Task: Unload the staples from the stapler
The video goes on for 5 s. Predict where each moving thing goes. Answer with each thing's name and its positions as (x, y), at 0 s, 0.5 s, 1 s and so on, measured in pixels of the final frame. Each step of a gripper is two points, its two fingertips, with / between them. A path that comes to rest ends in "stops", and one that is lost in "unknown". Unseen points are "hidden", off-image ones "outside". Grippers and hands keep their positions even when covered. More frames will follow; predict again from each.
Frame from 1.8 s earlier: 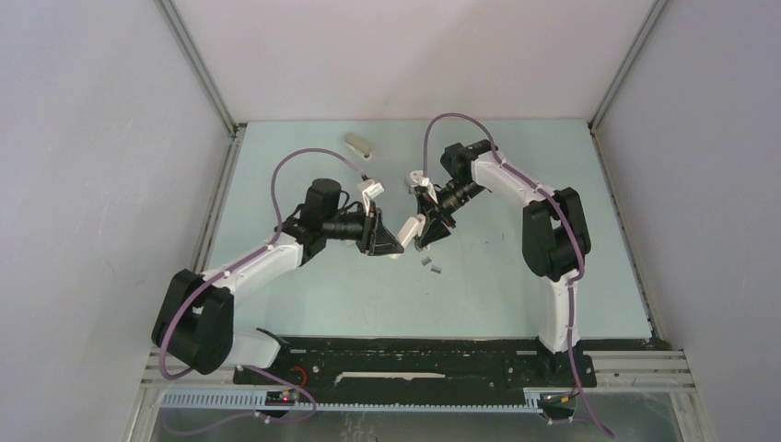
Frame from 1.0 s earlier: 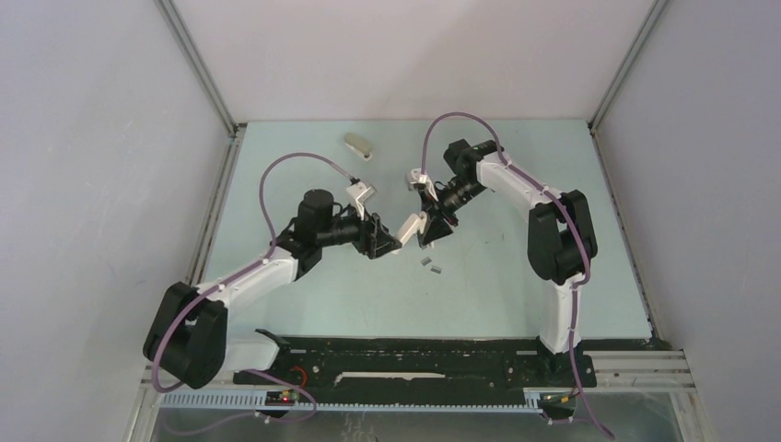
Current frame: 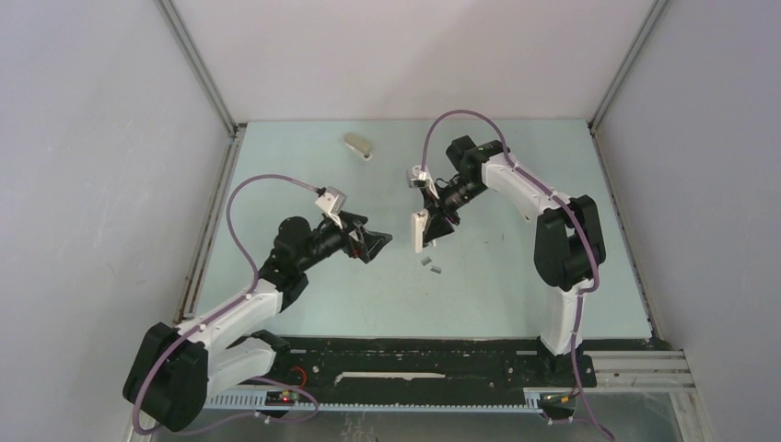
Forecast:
white stapler: (420, 232) (421, 230) (422, 227) (422, 227) (422, 227) (422, 227) (421, 226) (422, 223) (423, 218) (424, 215) (428, 221)
robot's left gripper: (369, 219)/(391, 235) (390, 235)/(410, 255) (396, 232)/(416, 254) (398, 233)/(418, 255) (400, 232)/(419, 254) (408, 232)/(425, 253) (420, 234)/(427, 242) (416, 236)/(421, 243) (413, 224)/(418, 232) (414, 220)/(419, 228) (421, 233)/(425, 240)
robot's right gripper: (423, 240)/(421, 232) (426, 237)/(424, 229) (426, 236)/(425, 228) (426, 236)/(424, 228) (425, 236)/(424, 228) (424, 237)/(422, 229) (423, 238)/(421, 230) (429, 237)/(427, 229) (446, 221)/(445, 210) (452, 214)/(451, 203) (456, 229)/(455, 219)

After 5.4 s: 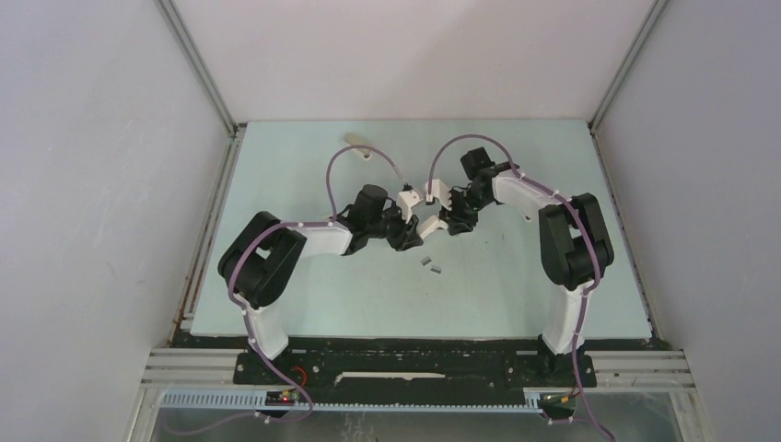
robot's right gripper: (450, 232)/(450, 223) (450, 236)/(450, 224) (452, 236)/(452, 227) (455, 229)/(456, 220) (456, 230)/(457, 221) (452, 241)/(453, 232) (449, 237)/(449, 229) (445, 238)/(446, 230) (442, 237)/(443, 230) (450, 215)/(450, 206) (446, 221)/(445, 212)

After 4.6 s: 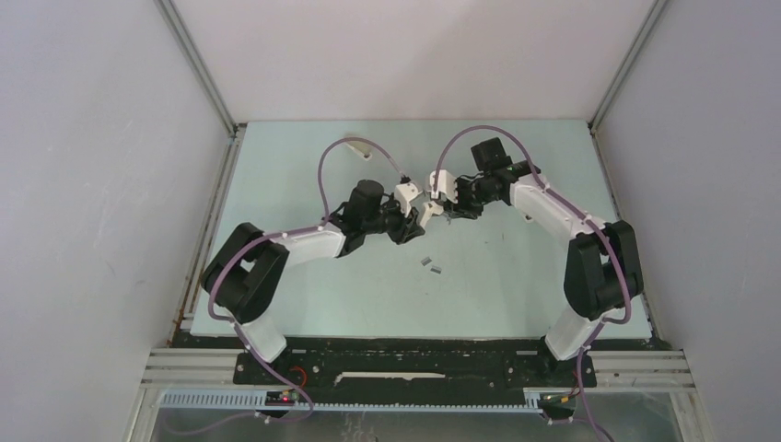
white stapler: (431, 214) (422, 219) (419, 220) (419, 224) (397, 226) (359, 225) (322, 224) (305, 227) (293, 230) (287, 231) (287, 231)
robot's left gripper: (417, 223)/(423, 230) (412, 233)/(417, 240) (411, 230)/(417, 236) (420, 234)/(424, 239) (411, 239)/(416, 243) (378, 237)/(384, 239) (332, 231)/(339, 228) (300, 248)/(306, 241) (295, 242)/(299, 233) (298, 239)/(303, 222) (291, 224)/(299, 206)
robot's right gripper: (452, 215)/(452, 206) (438, 222)/(437, 212) (436, 223)/(436, 214) (431, 234)/(431, 226) (425, 251)/(423, 232) (441, 251)/(437, 228) (449, 250)/(446, 228) stops

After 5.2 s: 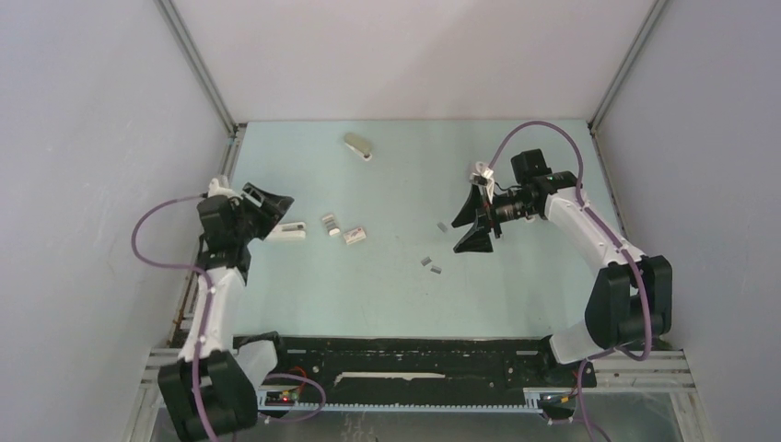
robot's left gripper: (278, 214)/(290, 199) (252, 205)/(273, 186) (293, 207)/(305, 185) (316, 195)/(332, 175) (323, 194)/(341, 173) (324, 187)/(343, 168) (339, 161)/(357, 140) (354, 149)/(365, 126) (363, 155)/(367, 138) (369, 154)/(371, 143) (370, 163)/(374, 153)
robot's right gripper: (455, 248)/(453, 225) (460, 244)/(459, 220) (464, 241)/(464, 217) (469, 238)/(472, 216) (470, 236)/(473, 216) (476, 236)/(481, 216) (479, 226)/(485, 209) (478, 217)/(484, 200) stops

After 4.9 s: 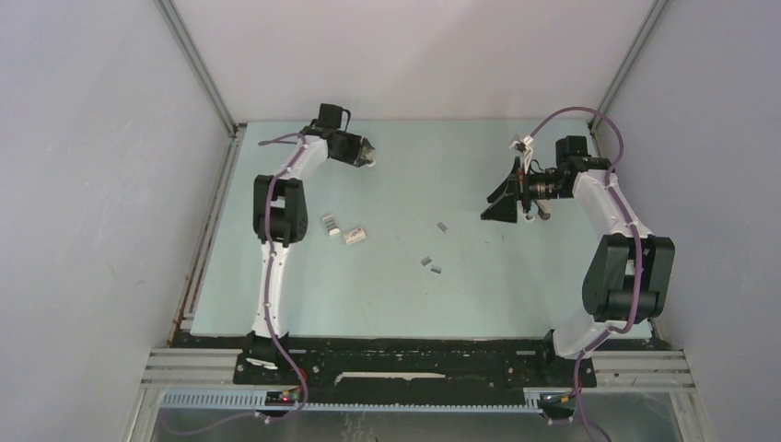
beige stapler top cover: (362, 153) (371, 191) (378, 212) (382, 216) (383, 215) (383, 215) (383, 216) (383, 217) (394, 223) (403, 227) (407, 226)
white base of beige stapler: (362, 155) (372, 194) (378, 214) (382, 218) (383, 217) (384, 217) (390, 213) (395, 210) (408, 216) (417, 223) (421, 222)
robot's left gripper: (370, 160)/(373, 150) (378, 199)/(384, 192) (383, 226)/(393, 221) (370, 219)/(389, 214) (375, 201)/(395, 201) (377, 215)/(390, 216) (379, 217)/(387, 217) (381, 214)/(389, 214) (393, 225)/(400, 228) (400, 231)/(406, 236) (406, 226)/(412, 231)
robot's right gripper: (482, 214)/(488, 199) (475, 219)/(480, 202) (470, 223)/(474, 205) (471, 223)/(474, 203) (472, 223)/(474, 203) (472, 224)/(474, 203) (472, 225)/(474, 204) (462, 230)/(462, 204) (439, 227)/(431, 202) (431, 229)/(421, 207) (428, 236)/(419, 219)

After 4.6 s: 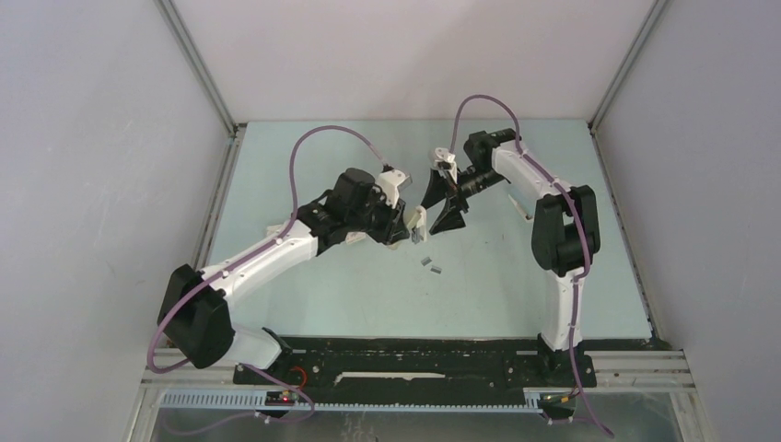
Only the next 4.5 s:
beige stapler top cover: (405, 228) (408, 225) (410, 221) (412, 222) (412, 225) (413, 225) (412, 233) (399, 243) (388, 251) (382, 257)
white base of beige stapler: (420, 225) (421, 221) (423, 217) (425, 217) (428, 218) (432, 219) (424, 233) (420, 269) (421, 281) (421, 282)
grey staple strip: hidden hidden hidden hidden hidden (437, 270) (437, 270) hidden (477, 354) (477, 354)
robot's left gripper: (402, 229)/(408, 234) (407, 223)/(413, 228) (408, 218)/(414, 224) (410, 220)/(416, 225) (404, 224)/(409, 230) (403, 228)/(408, 234) (409, 234)/(414, 239) (400, 241)/(406, 246) (385, 252)/(392, 256) (382, 254)/(389, 258)
robot's right gripper: (430, 232)/(420, 210) (428, 237)/(420, 222) (427, 233)/(423, 226) (425, 230)/(420, 221) (431, 227)/(428, 219) (441, 224)/(440, 216) (439, 236)/(436, 228) (432, 247)/(423, 232) (436, 251)/(429, 235) (438, 250)/(432, 234)

